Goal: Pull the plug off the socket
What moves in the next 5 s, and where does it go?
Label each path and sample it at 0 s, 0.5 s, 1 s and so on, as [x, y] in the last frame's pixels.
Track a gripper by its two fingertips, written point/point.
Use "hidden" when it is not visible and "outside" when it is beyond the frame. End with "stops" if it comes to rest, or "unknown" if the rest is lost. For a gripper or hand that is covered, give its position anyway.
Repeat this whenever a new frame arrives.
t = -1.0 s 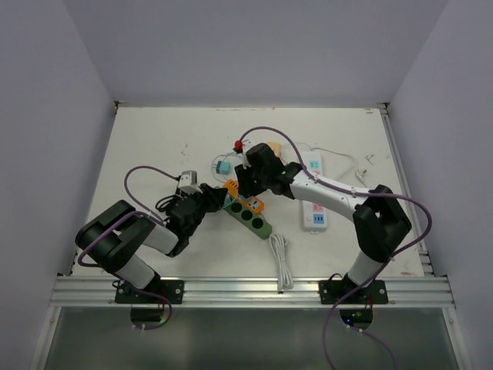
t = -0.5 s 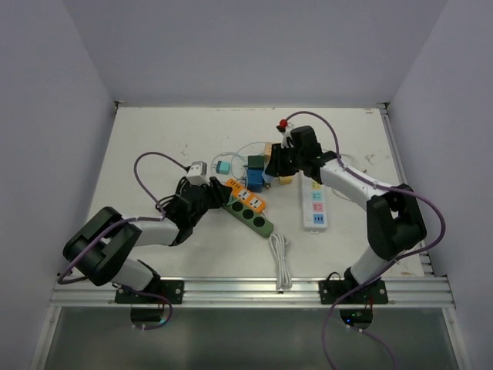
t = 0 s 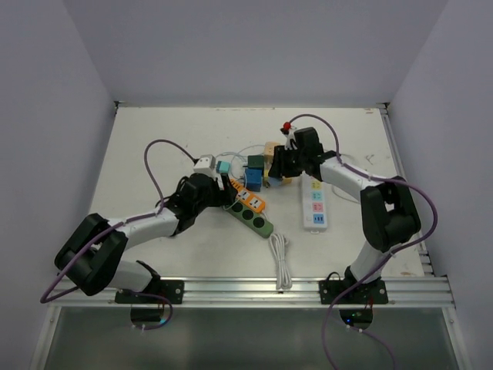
green power strip: [242, 214] [242, 214] [242, 214] [242, 214] [241, 214] [239, 215] [232, 215] [224, 215] [216, 215] [222, 213] [192, 230]
teal plug with white cable: hidden [226, 199] [225, 199] [223, 199] hidden [218, 198] [213, 195] [209, 193] [206, 193] [213, 190] [230, 154]
light blue plug: [275, 180] [279, 188] [280, 191] hidden hidden hidden hidden hidden hidden hidden [280, 191]
robot's left gripper: [217, 191]/[236, 191] [212, 177]/[236, 179] [190, 192]/[215, 192] [181, 193]/[207, 192] [180, 197]/[205, 194] [183, 196]/[206, 191] [186, 196]/[206, 187] [189, 193]/[200, 186] [189, 185]/[193, 182] [192, 183]/[197, 180] [175, 193]/[182, 190]
robot's right gripper: [269, 174]/[278, 173] [272, 169]/[288, 167] [239, 191]/[251, 180] [226, 202]/[236, 190] [223, 205]/[231, 196] [220, 205]/[225, 200] [213, 200]/[217, 195] [207, 199]/[212, 194] [205, 199]/[209, 195] [210, 196]/[215, 193] [230, 160]/[235, 158]

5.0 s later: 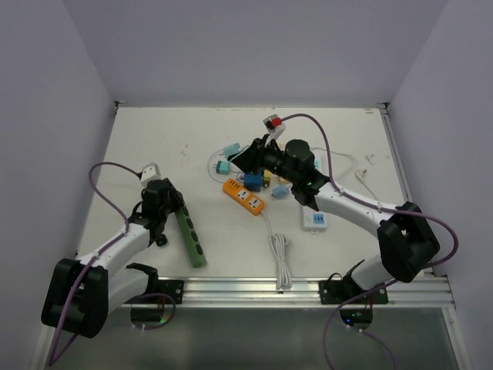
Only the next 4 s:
green power strip: [189, 232] [188, 227] [190, 188] [196, 190] stops
teal plug with white cable: [232, 151] [262, 142] [288, 162] [290, 170] [282, 175] [277, 177] stops
robot's left gripper: [173, 197]/[180, 194] [173, 193]/[179, 190] [174, 156]/[180, 152] [176, 157]/[193, 147] [160, 137]/[182, 129] [161, 164]/[186, 161] [158, 160]/[184, 159] [157, 161]/[184, 161] [155, 170]/[182, 170]
robot's right gripper: [229, 158]/[234, 155] [258, 147]/[264, 145] [285, 166]/[291, 166] [287, 172]/[292, 173] [277, 173]/[284, 174] [276, 166]/[293, 168] [305, 150]/[333, 150] [321, 168]/[350, 172] [324, 171]/[352, 176]

